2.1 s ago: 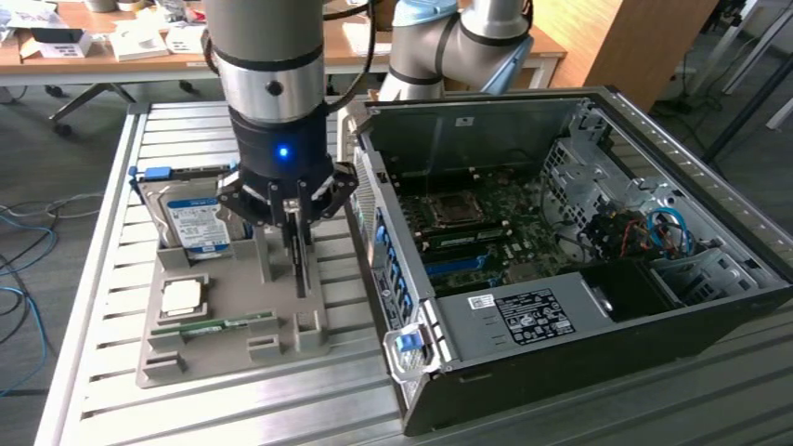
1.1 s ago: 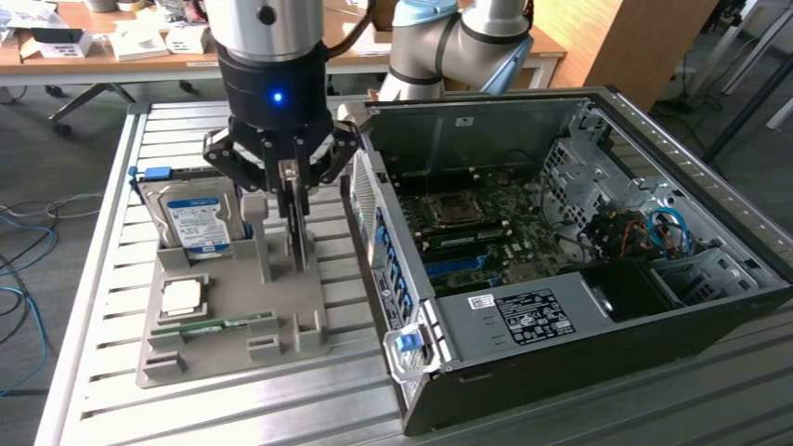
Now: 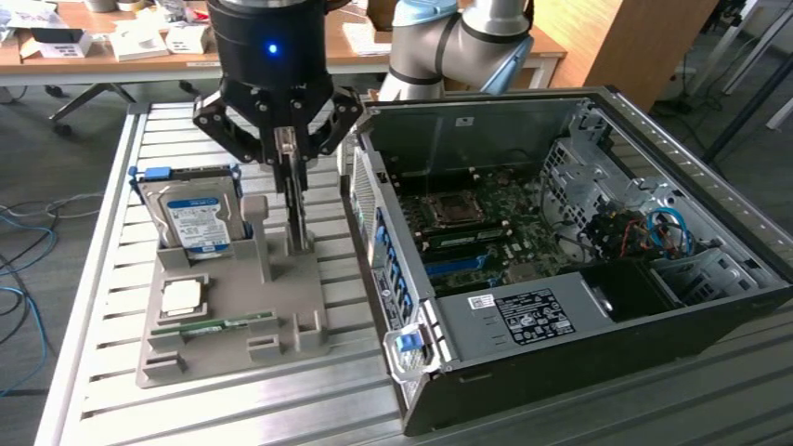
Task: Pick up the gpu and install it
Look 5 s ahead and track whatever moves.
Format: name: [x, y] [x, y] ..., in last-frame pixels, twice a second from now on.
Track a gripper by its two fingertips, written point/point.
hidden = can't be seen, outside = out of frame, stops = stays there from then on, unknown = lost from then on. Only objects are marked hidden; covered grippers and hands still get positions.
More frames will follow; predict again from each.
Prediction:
graphics card: [291, 195] [291, 180] [290, 167] [289, 154] [287, 140] [288, 131] [293, 130] [298, 130] [303, 129] [320, 128] [341, 127]
black two-finger gripper: [279, 193]/[305, 191] [278, 180]/[304, 177] [277, 167]/[303, 165] [275, 155]/[302, 152] [274, 142]/[302, 140] [275, 135]/[303, 132] [279, 134]/[307, 132] [284, 133]/[311, 131] [289, 133]/[315, 130] [307, 131]/[332, 129] [328, 130]/[353, 127]

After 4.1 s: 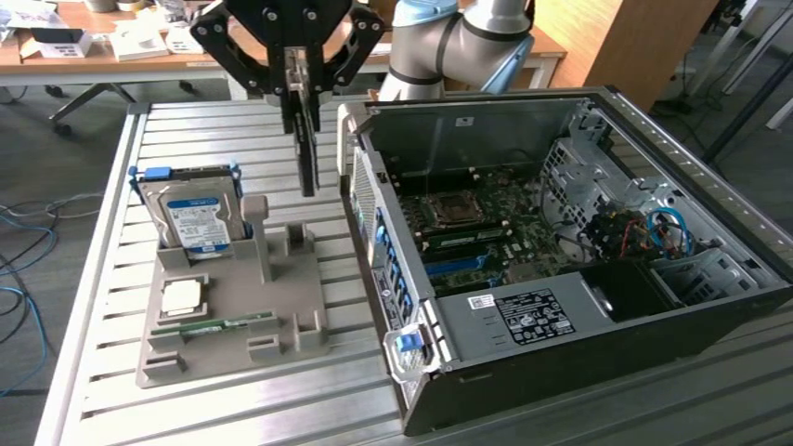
graphics card: [304, 129] [324, 128] [345, 127] [366, 125] [387, 124] [409, 122] [432, 120] [456, 119] [477, 117] [495, 116] [509, 115]
black two-finger gripper: [290, 133]/[316, 130] [311, 131]/[336, 129] [333, 129]/[357, 127] [354, 128]/[378, 125] [375, 126]/[398, 124] [397, 124]/[419, 122] [420, 123]/[441, 120] [445, 121]/[464, 119] [467, 120]/[486, 117] [487, 119]/[504, 117] [502, 118]/[519, 116]

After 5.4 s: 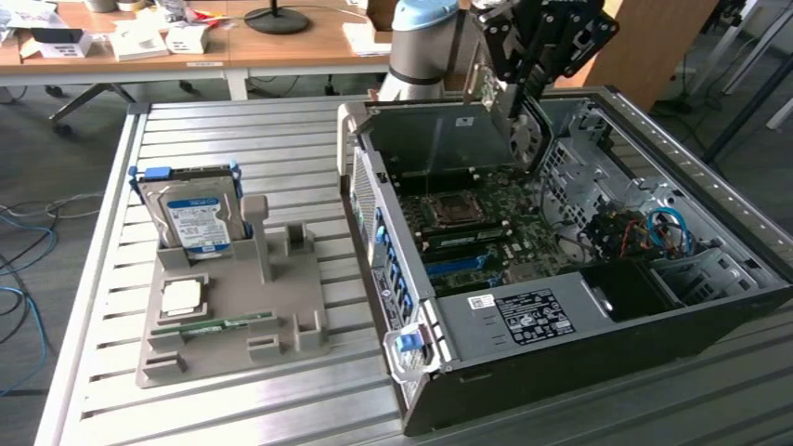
graphics card: [519, 114] [530, 112] [541, 111] [553, 109] [556, 108] [559, 108] [560, 108] [560, 108] [561, 108] [561, 110] [558, 117]
black two-finger gripper: [513, 118]/[529, 115] [525, 117]/[541, 114] [538, 116]/[553, 114] [550, 115]/[565, 113] [554, 115]/[568, 112] [558, 115]/[571, 111] [559, 115]/[572, 111] [560, 115]/[574, 111] [561, 115]/[575, 111] [560, 119]/[574, 115] [558, 126]/[571, 122]

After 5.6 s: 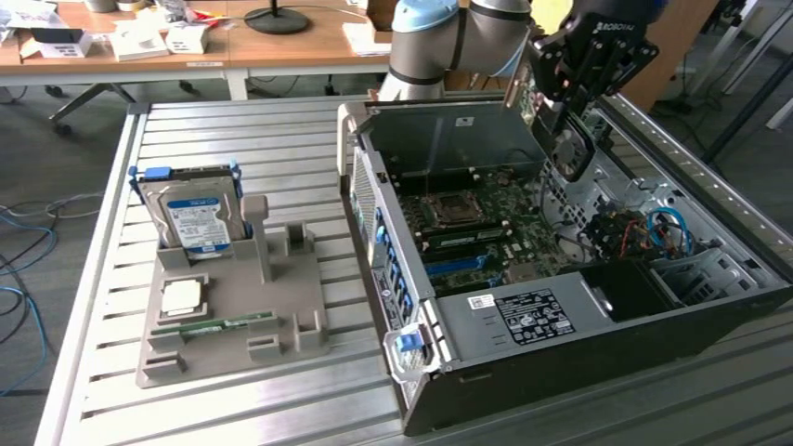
graphics card: [554, 126] [551, 132] [547, 138] [544, 144] [541, 149] [541, 150] [540, 151] [539, 152] [537, 153] stops
black two-finger gripper: [554, 135]/[567, 131] [551, 141]/[564, 137] [548, 147]/[561, 143] [545, 153]/[558, 149] [543, 158]/[555, 154] stops

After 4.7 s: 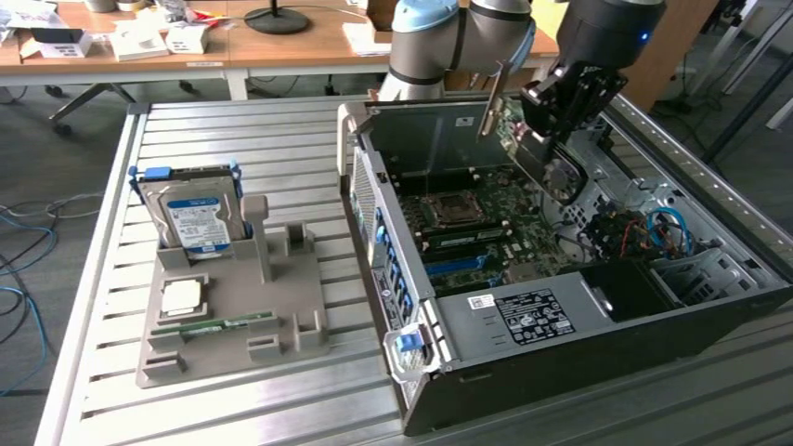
graphics card: [534, 154] [532, 154] [531, 154] [529, 155] [528, 156] [526, 158] [525, 159] [524, 161] stops

